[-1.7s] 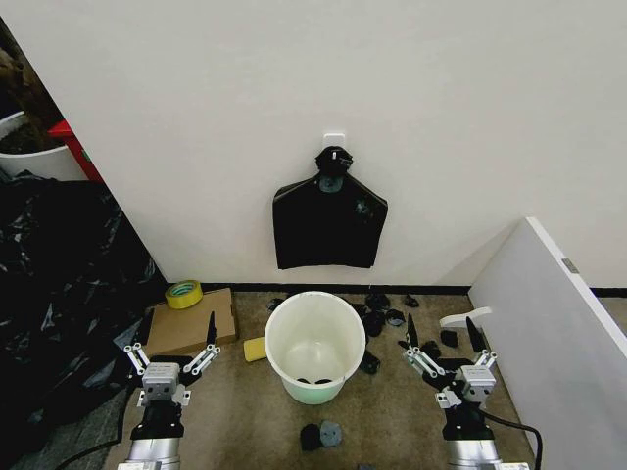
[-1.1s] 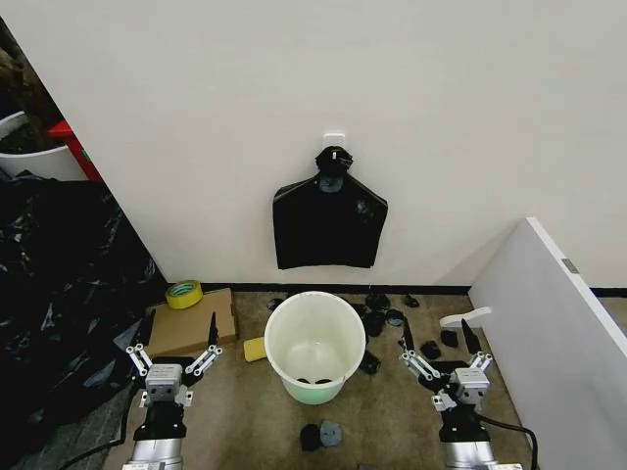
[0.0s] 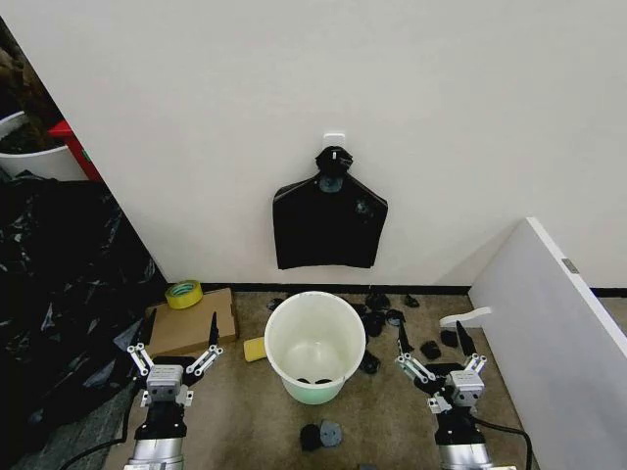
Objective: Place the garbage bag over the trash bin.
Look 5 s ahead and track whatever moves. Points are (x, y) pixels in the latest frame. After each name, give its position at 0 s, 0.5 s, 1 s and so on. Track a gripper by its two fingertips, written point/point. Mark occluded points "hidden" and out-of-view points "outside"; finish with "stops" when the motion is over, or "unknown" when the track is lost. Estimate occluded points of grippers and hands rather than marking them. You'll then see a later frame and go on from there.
black garbage bag: (329, 217) (329, 217) (329, 217) (329, 217) (329, 217) (329, 217) (329, 217) (329, 217) (331, 219) (329, 227) (324, 244)
robot's left gripper: (156, 313)/(212, 316) (156, 313)/(212, 315) (155, 314)/(211, 316) (150, 318)/(208, 319) (146, 324)/(205, 323) (145, 328)/(204, 325) (145, 325)/(204, 323) (145, 325)/(204, 322) (144, 322)/(204, 320) (148, 321)/(207, 319) (152, 321)/(211, 320)
robot's right gripper: (454, 322)/(405, 323) (453, 321)/(403, 323) (424, 306)/(379, 311) (366, 275)/(329, 286) (355, 220)/(323, 225) (345, 186)/(315, 186) (337, 182)/(320, 181) (332, 182)/(331, 182) (337, 204)/(337, 204) (331, 246)/(331, 246) (317, 312)/(317, 312)

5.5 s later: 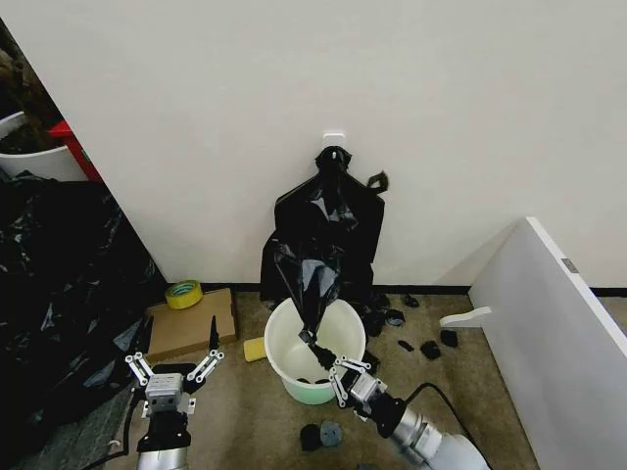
black garbage bag: (318, 261) (322, 260) (326, 258) (330, 257) (334, 255) (337, 254) (341, 252) (345, 251) (344, 251) stops
robot's left gripper: (153, 320)/(211, 320) (153, 319)/(211, 319) (154, 319)/(211, 318) (155, 318)/(213, 318) (156, 319)/(213, 319) (155, 321)/(211, 320) (154, 320)/(211, 318) (162, 303)/(217, 306) (208, 249)/(255, 268) (262, 226)/(299, 252) (288, 229)/(316, 259)
robot's right gripper: (311, 347)/(311, 347) (308, 358)/(308, 358) (308, 367)/(308, 367) (343, 322)/(334, 329) (372, 290)/(344, 305) (353, 260)/(322, 286) (354, 264)/(340, 277) (352, 268)/(352, 268) (334, 264)/(334, 264) (336, 264)/(336, 264) (341, 260)/(341, 260)

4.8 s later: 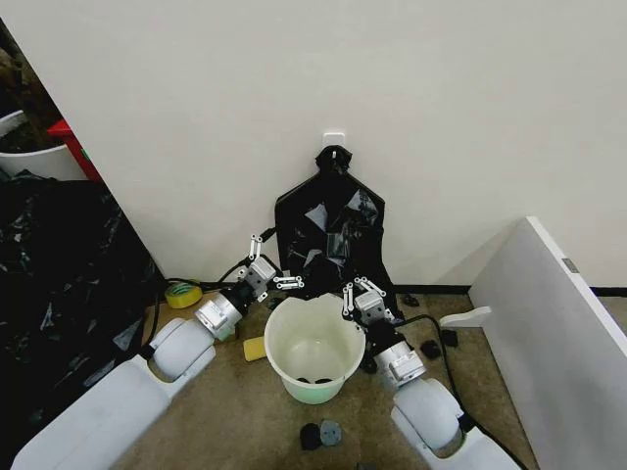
black garbage bag: (339, 253) (340, 250) (342, 247) (340, 244) (332, 247) (333, 262) (331, 283) (329, 305) (325, 320) (320, 331) (315, 346)
robot's left gripper: (282, 227)/(313, 258) (298, 227)/(324, 256) (313, 234)/(325, 246) (297, 230)/(297, 230) (293, 221)/(293, 221) (297, 255)/(297, 255) (300, 281)/(301, 281) (299, 292)/(299, 292) (284, 296)/(284, 296) (276, 317)/(277, 317) (263, 364)/(263, 364)
robot's right gripper: (340, 261)/(340, 261) (342, 259)/(342, 259) (348, 258)/(348, 258) (355, 257)/(355, 258) (378, 272)/(378, 272) (376, 307)/(376, 307) (352, 331)/(352, 331) (352, 346)/(352, 346) (354, 336)/(353, 336) (368, 363)/(368, 363) (361, 378)/(361, 378)

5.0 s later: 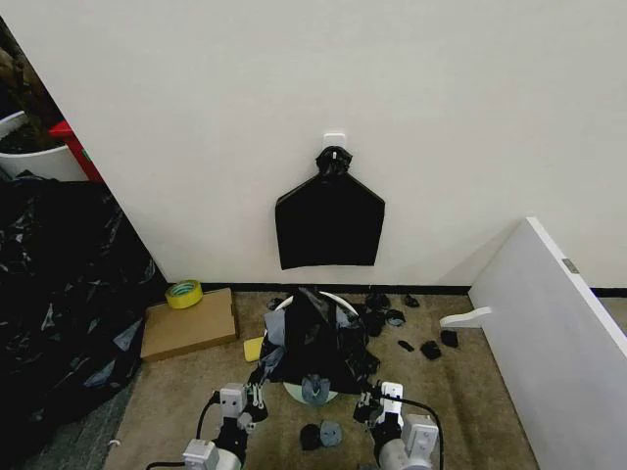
robot's left gripper: (263, 364)/(263, 364) (255, 373)/(255, 373) (251, 346)/(251, 346) (243, 356)/(249, 356) (232, 360)/(259, 361) (215, 360)/(254, 365) (213, 352)/(249, 359) (185, 348)/(229, 350) (175, 357)/(222, 359) (174, 354)/(223, 357) (181, 352)/(230, 355)
robot's right gripper: (361, 378)/(361, 378) (354, 387)/(354, 387) (349, 382)/(349, 382) (364, 384)/(353, 384) (374, 392)/(341, 405) (374, 380)/(336, 402) (380, 369)/(341, 390) (399, 287)/(367, 302) (364, 257)/(345, 276) (328, 268)/(314, 291) (321, 287)/(313, 303)

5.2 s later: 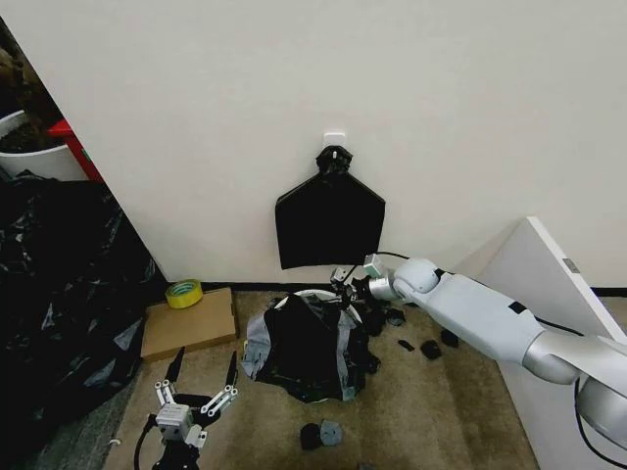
black garbage bag: (309, 350) (309, 347) (313, 339) (320, 331) (327, 324) (309, 321) (310, 334) (312, 329) stops
pale green trash bin: (313, 346) (317, 343) (324, 335) (333, 331) (341, 328) (322, 326) (323, 339) stops
robot's left gripper: (184, 351)/(232, 355) (186, 350)/(234, 354) (184, 346)/(232, 348) (187, 341)/(235, 343) (194, 340)/(241, 343) (190, 346)/(238, 347) (188, 347)/(237, 348) (199, 336)/(247, 338) (227, 323)/(269, 327) (239, 312)/(275, 315) (265, 313)/(299, 317)
robot's right gripper: (318, 294)/(314, 304) (315, 301)/(315, 301) (334, 293)/(333, 293) (368, 290)/(368, 290) (378, 304)/(377, 303) (365, 310)/(365, 310) (365, 324)/(365, 324) (377, 321)/(361, 319) (406, 312)/(370, 313) (400, 303)/(360, 307) (403, 305)/(363, 308)

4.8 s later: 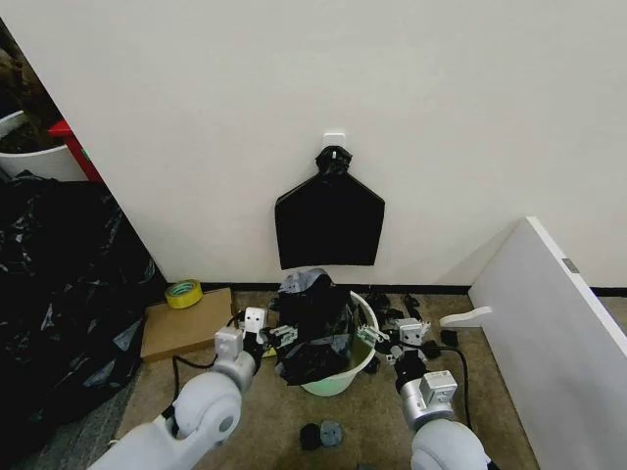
pale green trash bin: (327, 341) (327, 341) (327, 340) (324, 334) (319, 325) (319, 326) (320, 331) (323, 339) (325, 343) stops
robot's left gripper: (261, 313)/(295, 318) (271, 317)/(304, 321) (281, 328)/(301, 329) (287, 325)/(289, 325) (278, 313)/(278, 313) (274, 305)/(275, 305) (278, 307)/(279, 307) (281, 310)/(281, 310) stops
robot's right gripper: (402, 302)/(362, 306) (406, 305)/(365, 308) (405, 307)/(364, 310) (406, 307)/(365, 310) (397, 299)/(357, 302) (367, 280)/(334, 302) (363, 290)/(340, 319) (356, 308)/(347, 320) (356, 320)/(356, 320) (371, 293)/(371, 293) (402, 300)/(402, 300)

